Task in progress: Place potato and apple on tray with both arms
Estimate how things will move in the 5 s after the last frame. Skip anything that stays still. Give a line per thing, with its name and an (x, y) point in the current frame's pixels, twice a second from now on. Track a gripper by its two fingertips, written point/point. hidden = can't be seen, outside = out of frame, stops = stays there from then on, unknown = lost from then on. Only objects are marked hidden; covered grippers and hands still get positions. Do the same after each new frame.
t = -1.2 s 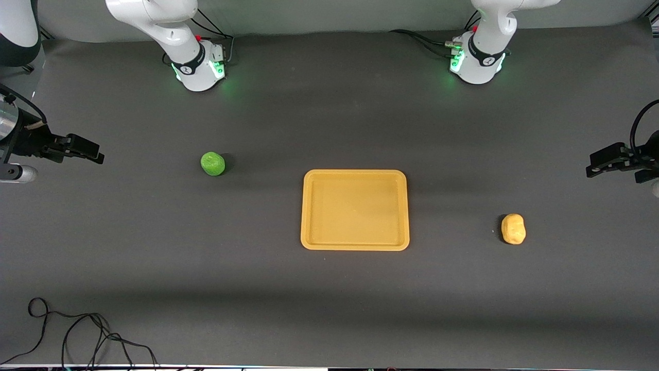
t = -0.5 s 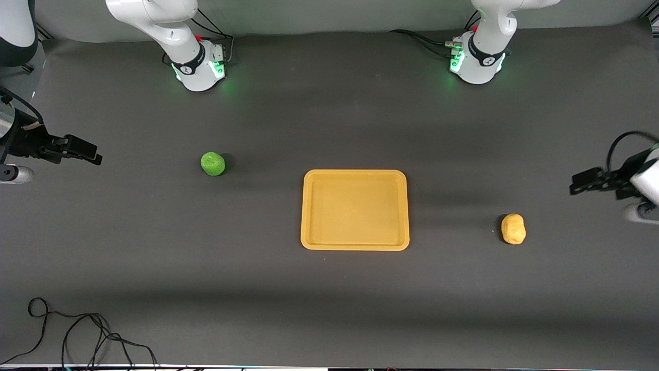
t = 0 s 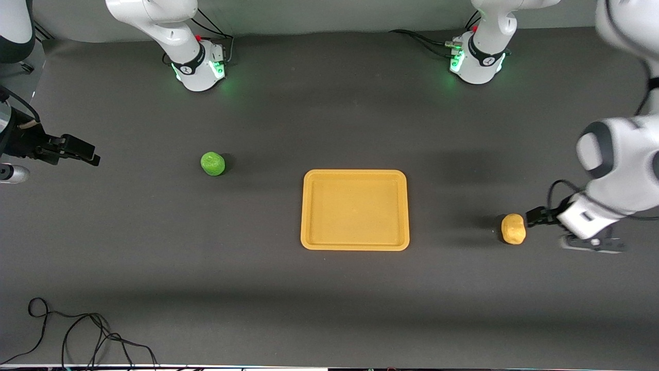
green apple: (213, 164) (213, 164) (213, 164) (213, 164) (213, 164) (213, 164) (213, 164) (213, 164) (213, 164) (213, 164) (198, 161)
yellow potato: (513, 229) (513, 229) (514, 230) hidden hidden hidden hidden (392, 212) stops
robot's left gripper: (530, 224)/(563, 227) (505, 225)/(532, 227) (509, 227)/(525, 229) (492, 236)/(508, 236) (415, 214)/(431, 216) (388, 208)/(403, 210) (385, 208)/(408, 211) (449, 214)/(484, 214) (551, 202)/(595, 206) (561, 190)/(603, 195) (561, 186)/(603, 192)
robot's right gripper: (60, 161)/(97, 162) (64, 163)/(101, 164) (64, 164)/(101, 163) (63, 164)/(101, 163) (75, 164)/(113, 161) (133, 137)/(169, 132) (143, 118)/(176, 114) (175, 154)/(204, 149) (193, 168)/(219, 165) (201, 169)/(225, 167) (201, 171)/(220, 169)

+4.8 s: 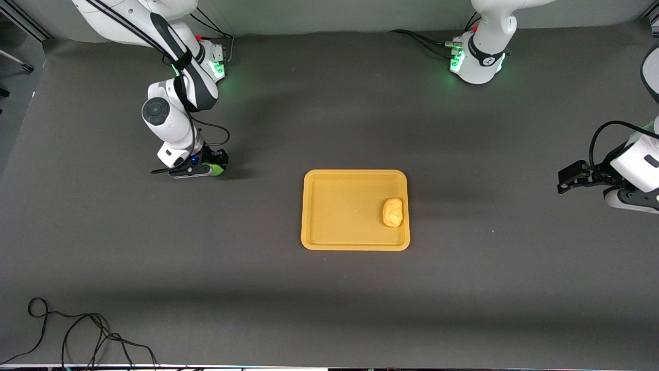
green apple: (213, 164) (183, 159) (175, 157) (254, 168) (332, 179) (353, 202) (352, 209) stops
robot's left gripper: (561, 190)/(604, 196) (562, 182)/(603, 189) (566, 185)/(609, 190) (574, 188)/(618, 193) (574, 189)/(617, 194) (579, 189)/(624, 194) (573, 189)/(617, 193) stops
robot's right gripper: (203, 169)/(223, 167) (190, 170)/(211, 169) (143, 161)/(169, 160) (229, 185)/(256, 186) (334, 177)/(359, 180) (339, 206)/(360, 209) (339, 210)/(364, 213) (331, 205)/(362, 209) (244, 179)/(284, 182) (119, 156)/(160, 156) (57, 160)/(95, 161)

